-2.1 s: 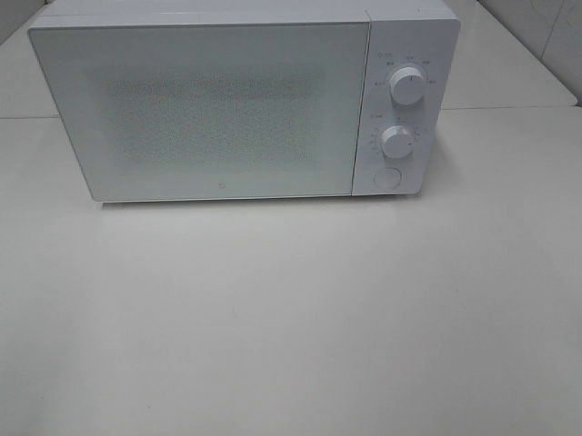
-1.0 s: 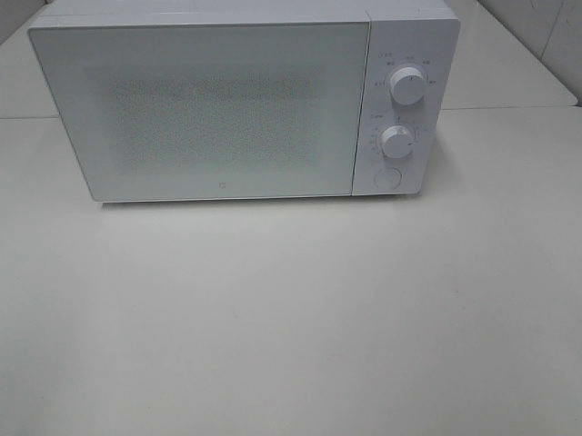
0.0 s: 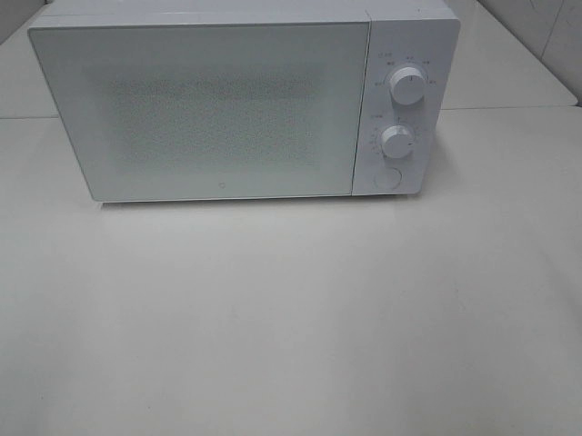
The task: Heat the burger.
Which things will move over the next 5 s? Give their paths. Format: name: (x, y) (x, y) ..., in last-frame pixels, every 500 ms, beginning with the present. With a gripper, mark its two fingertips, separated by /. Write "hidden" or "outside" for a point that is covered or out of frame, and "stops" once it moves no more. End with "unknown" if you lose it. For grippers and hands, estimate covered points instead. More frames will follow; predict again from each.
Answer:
black robot gripper: outside (574, 82)/(580, 56) (530, 98)/(551, 68) (468, 134)/(494, 96) (433, 164)/(449, 133) (410, 186)/(416, 173) (414, 169)/(420, 159) (415, 168)/(417, 163) (405, 166)/(407, 161) (398, 166)/(402, 161) (389, 183)/(392, 178)

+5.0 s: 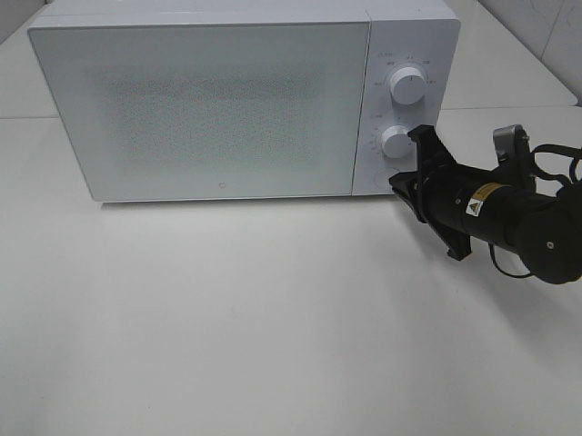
white microwave door: (211, 113) (211, 113) (211, 113) (211, 113) (211, 113) (193, 134) (171, 161) (148, 187) (128, 200) (113, 207) (113, 207)
black robot gripper: (389, 183)/(392, 178) (383, 176)/(386, 172) (385, 176)/(387, 172) (381, 178)/(384, 173) (375, 181)/(378, 176) (376, 181)/(380, 175) (379, 179)/(382, 175) (381, 178)/(385, 174) (387, 183)/(386, 171) (392, 198)/(386, 175) (387, 244)/(389, 208)

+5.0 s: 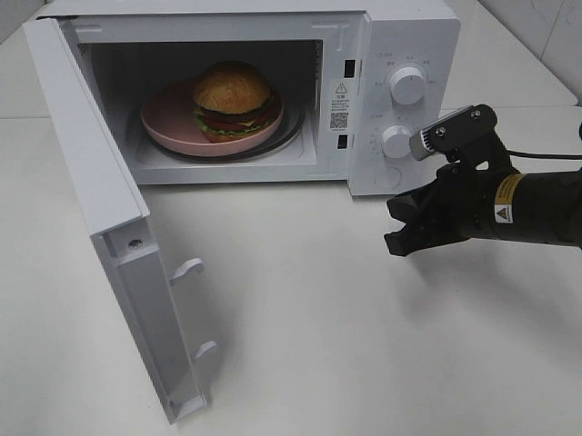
black robot gripper: (387, 244)/(389, 208) (408, 220)/(416, 195) (434, 230)/(460, 197) (461, 218)/(500, 202) (403, 210)/(438, 187) (344, 203)/(375, 171) (298, 209)/(304, 172) (261, 221)/(236, 181) (242, 217)/(213, 185) (251, 206)/(224, 180) (243, 195)/(221, 173)

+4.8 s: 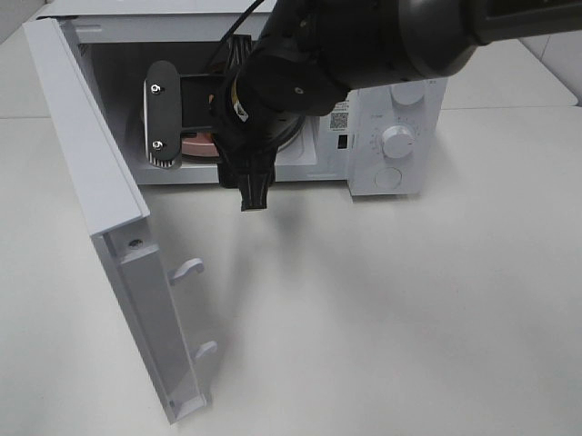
black robot gripper: (253, 202)/(229, 178) (228, 185)/(209, 164) (225, 194)/(207, 174) (232, 184)/(219, 164) (231, 185)/(218, 164) (230, 185)/(218, 163) (230, 183)/(220, 161) (232, 181)/(221, 161) (232, 178)/(223, 160) (232, 167)/(227, 154) (230, 161)/(228, 153)

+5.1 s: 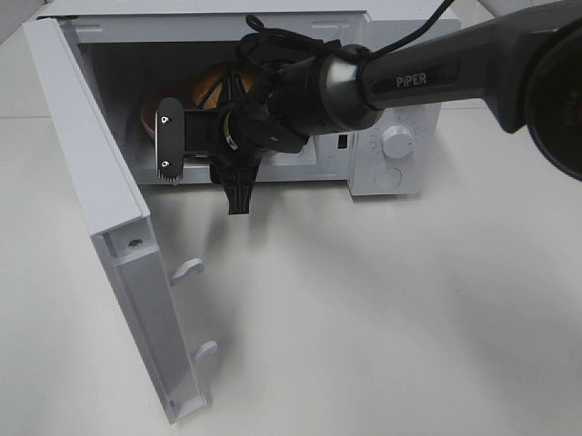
pink plate: (212, 118) (218, 116) (216, 116) (208, 120) (204, 122) (204, 124) (213, 136) (234, 144) (261, 153) (318, 186) (411, 234)
burger: (236, 102) (242, 102) (242, 102) (234, 104) (229, 103) (227, 102) (238, 109) (263, 114) (293, 121) (353, 156) (451, 211)
black robot gripper: (230, 160)/(228, 153) (232, 159)/(231, 151) (230, 159)/(229, 152) (225, 164)/(223, 157) (223, 167)/(222, 159) (230, 167)/(227, 160) (254, 176)/(251, 168) (289, 183)/(286, 175) (330, 195)/(326, 186) (405, 230)/(400, 221) (512, 282)/(507, 271)

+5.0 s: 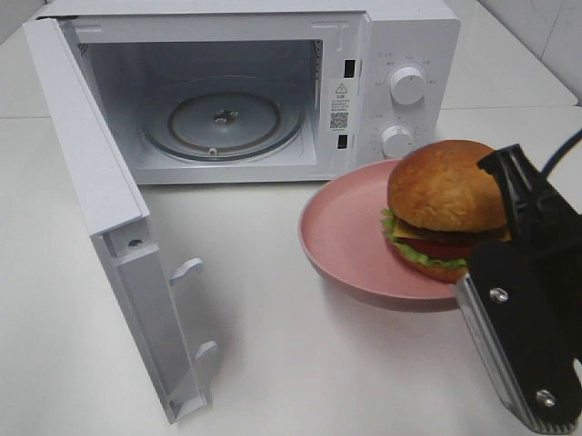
pink plate: (411, 234) (477, 239) (516, 247) (516, 259) (516, 271) (520, 275) (524, 276) (528, 278) stops
burger: (451, 211) (522, 221) (561, 234) (555, 251) (549, 267) (550, 279) (547, 281) stops
black robot gripper: (512, 282)/(507, 271) outside outside outside (540, 340)/(537, 329) (508, 337)/(522, 313) (452, 290)/(479, 282) (397, 244)/(436, 251) outside outside outside

